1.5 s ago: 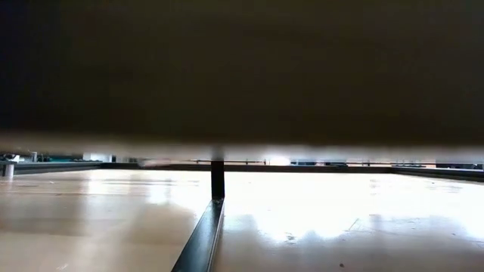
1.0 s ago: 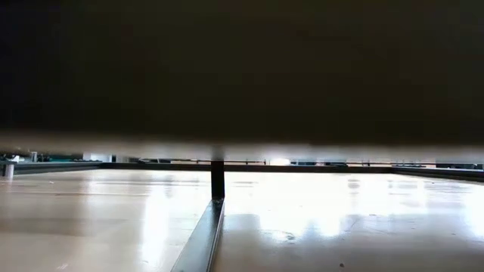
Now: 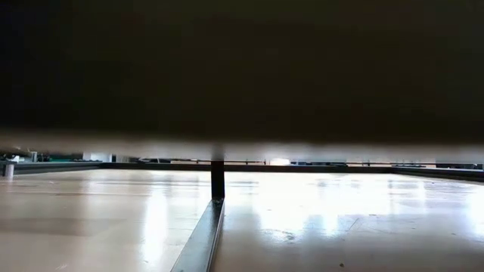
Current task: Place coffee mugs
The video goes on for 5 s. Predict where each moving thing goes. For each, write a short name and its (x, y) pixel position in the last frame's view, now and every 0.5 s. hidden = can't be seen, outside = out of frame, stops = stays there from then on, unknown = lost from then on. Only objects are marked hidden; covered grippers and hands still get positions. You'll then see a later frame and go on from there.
blue mug with white handle: hidden hidden hidden (265, 149) (265, 151) (265, 156) (266, 160) stops

